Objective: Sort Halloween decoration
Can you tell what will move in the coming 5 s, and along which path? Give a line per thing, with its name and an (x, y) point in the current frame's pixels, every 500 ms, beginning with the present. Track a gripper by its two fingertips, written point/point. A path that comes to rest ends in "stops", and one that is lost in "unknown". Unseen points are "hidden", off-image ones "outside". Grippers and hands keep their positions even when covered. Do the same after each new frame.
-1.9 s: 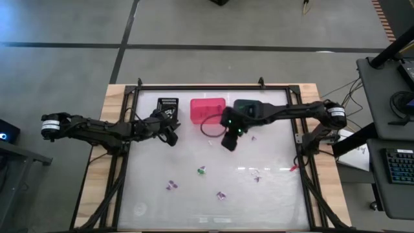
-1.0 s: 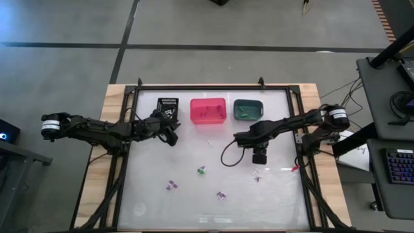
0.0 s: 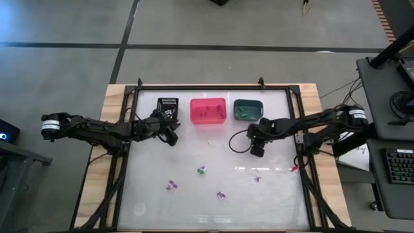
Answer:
robot's left gripper: (179, 121)/(181, 124) (179, 121)/(181, 123) (179, 121)/(181, 124) (180, 120)/(182, 122) (182, 123)/(183, 126) (182, 125)/(184, 127) (183, 126)/(185, 129) (188, 133)/(189, 136) (198, 139)/(197, 143) (206, 145)/(206, 148) (211, 143)/(209, 148)
robot's right gripper: (253, 141)/(254, 138) (253, 141)/(253, 141) (247, 139)/(247, 139) (222, 121)/(222, 121) (212, 108)/(212, 108) (210, 108)/(211, 107) (210, 110)/(212, 107) (225, 135)/(226, 132) (233, 149)/(233, 145) (239, 147)/(239, 144) (237, 147)/(238, 144)

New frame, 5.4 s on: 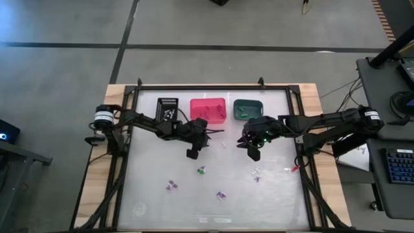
small white bone decoration: (210, 143) (210, 143) (209, 143) (203, 139) hidden hidden hidden (168, 112) hidden (168, 112) (168, 112)
robot's left gripper: (210, 139)/(209, 145) (210, 140)/(209, 145) (208, 142)/(208, 142) (204, 140)/(204, 140) (186, 125)/(186, 125) (165, 107)/(165, 107) (164, 107)/(164, 108) (166, 108)/(167, 110) (179, 114)/(180, 116) (185, 130)/(186, 133) (186, 133)/(187, 136)
robot's right gripper: (237, 146)/(238, 143) (237, 146)/(237, 143) (237, 145)/(237, 142) (235, 145)/(236, 141) (235, 143)/(235, 140) (234, 143)/(235, 140) (234, 143)/(234, 139) (235, 145)/(236, 143) (241, 161)/(243, 159) (253, 168)/(255, 165) (255, 174)/(254, 171)

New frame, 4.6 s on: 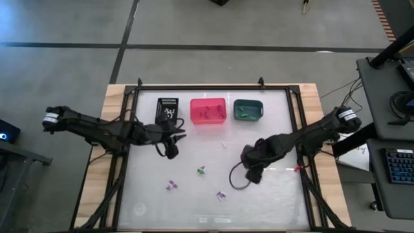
small white bone decoration: hidden hidden hidden hidden hidden (203, 153) (191, 137) (175, 118) (170, 115) stops
robot's left gripper: (185, 131)/(186, 134) (186, 133)/(187, 136) (186, 133)/(187, 136) (186, 133)/(187, 136) (186, 133)/(187, 136) (188, 132)/(189, 135) (179, 124)/(180, 128) (174, 122)/(175, 126) (174, 122)/(175, 126) (174, 122)/(175, 126) (174, 128)/(175, 131)
robot's right gripper: (254, 170)/(255, 166) (255, 174)/(254, 171) (255, 175)/(254, 172) (253, 175)/(252, 172) (251, 173)/(251, 173) (222, 166)/(222, 166) (190, 132)/(190, 132) (173, 114)/(173, 114) (172, 113)/(172, 113) (171, 115)/(173, 112) (178, 126)/(179, 123)

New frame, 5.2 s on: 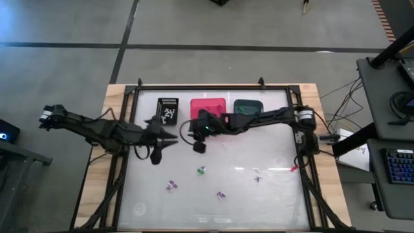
small purple decoration: (175, 186) (175, 186) hidden hidden hidden hidden hidden (199, 114) stops
robot's left gripper: (178, 138)/(178, 141) (178, 168)/(178, 171) (176, 180)/(176, 183) (177, 184)/(176, 189) (176, 184)/(175, 189) (176, 187)/(176, 187) (184, 173)/(184, 173) (193, 126)/(193, 126) (198, 107)/(198, 107) (196, 104)/(196, 105) (196, 104)/(197, 106)
robot's right gripper: (188, 134)/(189, 131) (210, 144)/(211, 141) (224, 153)/(224, 150) (225, 155)/(225, 153) (225, 155)/(225, 153) (225, 155)/(225, 153) (225, 155)/(225, 153) (224, 153)/(225, 150) (224, 143)/(224, 141) stops

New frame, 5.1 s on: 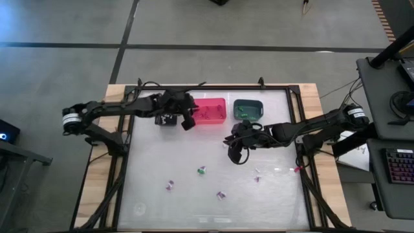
small white bone decoration: (224, 145) (224, 145) hidden hidden hidden hidden (196, 130) (180, 114) (172, 116) (169, 119) (171, 120)
robot's left gripper: (198, 107)/(199, 109) (197, 127)/(198, 129) (191, 130)/(191, 132) (189, 130)/(189, 132) (189, 130)/(189, 132) (188, 132)/(188, 135) (175, 127)/(175, 129) (167, 124)/(166, 126) stops
robot's right gripper: (224, 142)/(225, 140) (227, 142)/(228, 140) (225, 144)/(227, 142) (223, 145)/(224, 143) (223, 146)/(224, 145) (221, 145)/(221, 145) (197, 124)/(197, 124) (181, 113)/(181, 113) (173, 113)/(173, 113) (170, 115)/(170, 115) (171, 119)/(172, 116)

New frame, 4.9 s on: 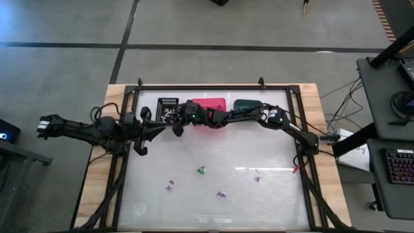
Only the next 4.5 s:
robot's left gripper: (165, 124)/(165, 127) (171, 134)/(171, 136) (176, 154)/(176, 156) (169, 171)/(169, 174) (171, 178)/(171, 180) (171, 180)/(171, 185) (171, 179)/(171, 185) (171, 181)/(171, 182) (172, 178)/(172, 178) (174, 169)/(174, 169)
robot's right gripper: (170, 117)/(171, 115) (182, 132)/(183, 129) (212, 153)/(212, 149) (225, 162)/(225, 158) (228, 162)/(228, 159) stops

